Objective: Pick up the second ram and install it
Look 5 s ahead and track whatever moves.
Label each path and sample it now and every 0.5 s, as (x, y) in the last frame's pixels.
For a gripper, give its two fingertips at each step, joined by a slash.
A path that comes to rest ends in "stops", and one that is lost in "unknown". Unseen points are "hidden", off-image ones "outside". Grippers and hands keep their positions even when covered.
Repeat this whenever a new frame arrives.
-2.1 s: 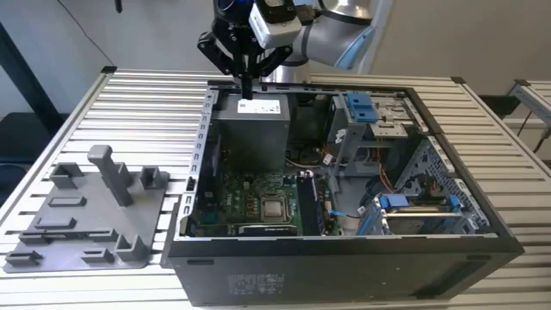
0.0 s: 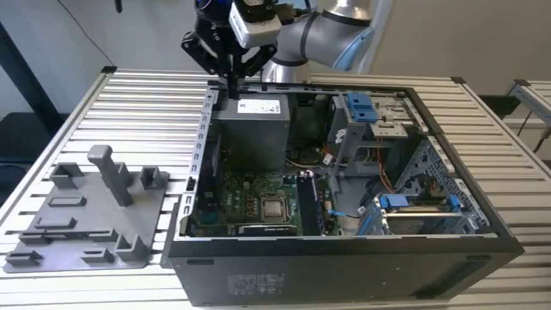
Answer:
gripper: (233, 95)/(232, 95) (228, 95)/(228, 95) (224, 95)/(223, 95) (219, 95)/(219, 95) (216, 95)/(215, 95) (211, 95)/(211, 95) (208, 96)/(207, 96) (201, 96)/(201, 96) (195, 96)/(194, 96) (189, 97)/(189, 97) (183, 97)/(182, 97)

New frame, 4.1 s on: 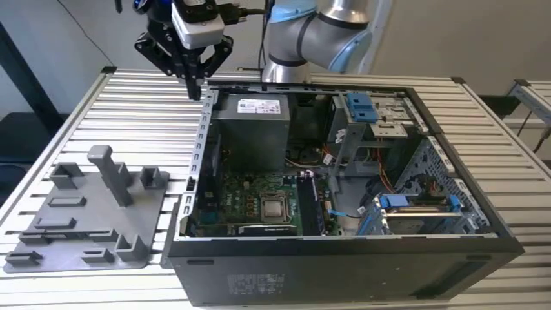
gripper: (194, 96)/(193, 96) (188, 97)/(188, 97) (181, 97)/(180, 97) (172, 97)/(172, 97) (166, 97)/(165, 97) (159, 97)/(159, 97) (151, 98)/(151, 98) (145, 98)/(144, 98) (139, 98)/(139, 98) (132, 99)/(131, 99) (124, 99)/(124, 99)

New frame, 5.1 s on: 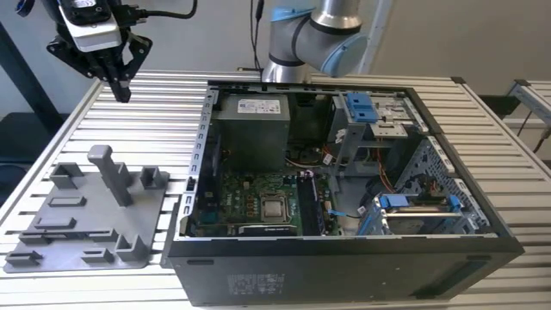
gripper: (123, 99)/(123, 99) (116, 99)/(116, 99) (110, 100)/(110, 100) (105, 101)/(105, 101) (103, 102)/(103, 102) (102, 102)/(102, 102) (99, 103)/(98, 103) (95, 103)/(94, 103) (92, 103)/(91, 103) (88, 103)/(87, 103) (83, 104)/(83, 104)

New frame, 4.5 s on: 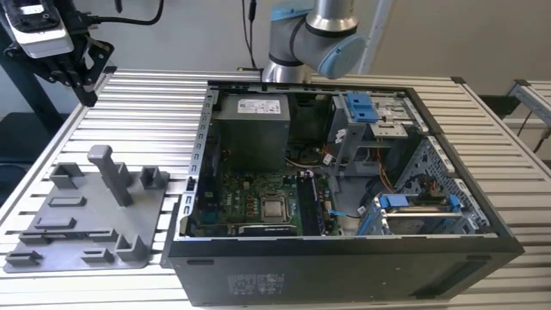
gripper: (88, 103)/(87, 103) (83, 104)/(83, 104) (80, 104)/(80, 104) (75, 104)/(75, 104) (73, 105)/(72, 105) (71, 106)/(71, 106) (67, 106)/(67, 106) (63, 107)/(62, 107) (60, 107)/(60, 107) stops

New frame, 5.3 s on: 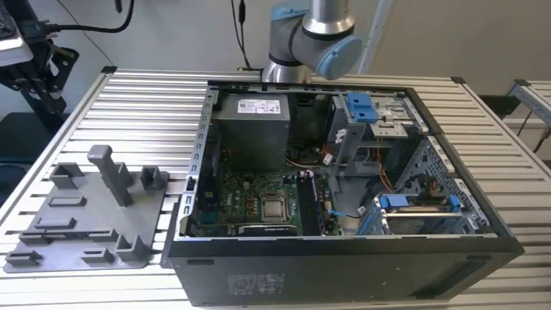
gripper: (57, 110)/(57, 110) (54, 114)/(54, 114) (51, 119)/(50, 119) (47, 124)/(46, 124) (42, 130)/(42, 130) (38, 136)/(38, 136) (35, 143)/(34, 143) (33, 149)/(32, 149) (31, 156)/(30, 156) (29, 163)/(29, 163) (26, 173)/(25, 173)

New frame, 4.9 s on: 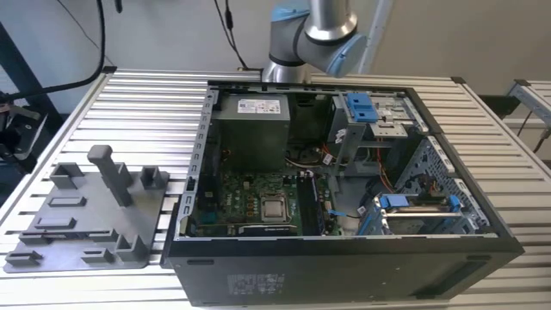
gripper: (27, 171)/(26, 171) (22, 180)/(22, 181) (21, 184)/(21, 184) stops

